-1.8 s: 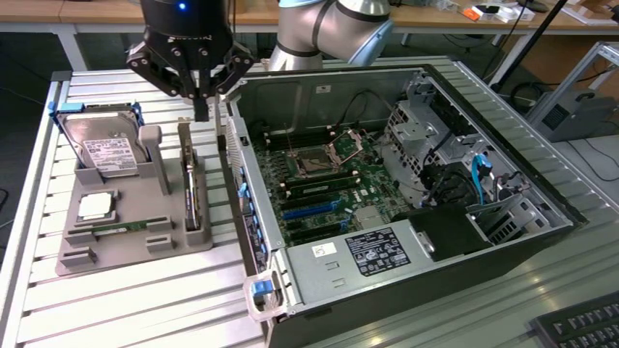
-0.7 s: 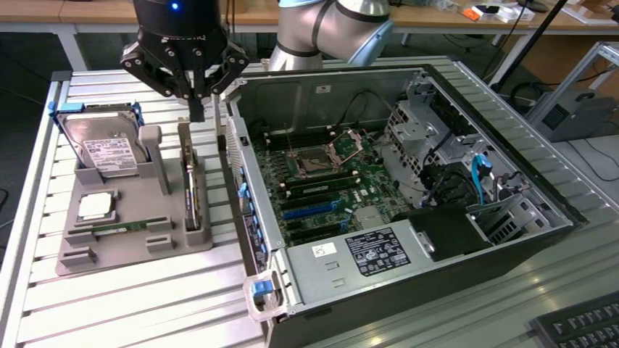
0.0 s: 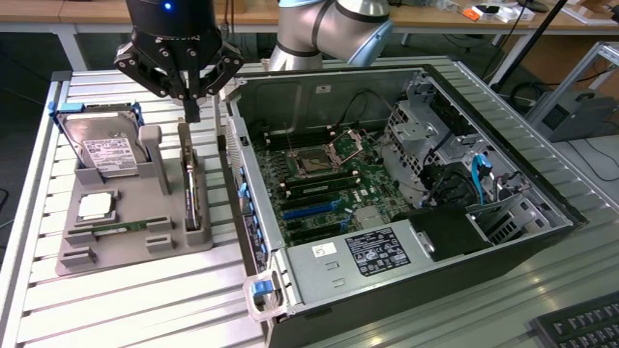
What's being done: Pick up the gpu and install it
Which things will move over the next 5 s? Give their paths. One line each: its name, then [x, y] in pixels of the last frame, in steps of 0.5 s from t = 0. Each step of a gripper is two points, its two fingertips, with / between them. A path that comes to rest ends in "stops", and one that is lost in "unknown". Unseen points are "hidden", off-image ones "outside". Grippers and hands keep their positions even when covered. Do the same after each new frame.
robot gripper: [189, 121]/[196, 121] [186, 121]/[194, 121] [184, 122]/[191, 122] [181, 122]/[189, 122] [179, 122]/[187, 122] [177, 123]/[184, 123] [175, 123]/[182, 123] [171, 123]/[178, 123] [165, 124]/[172, 124] [158, 124]/[176, 123] [152, 124]/[182, 122]

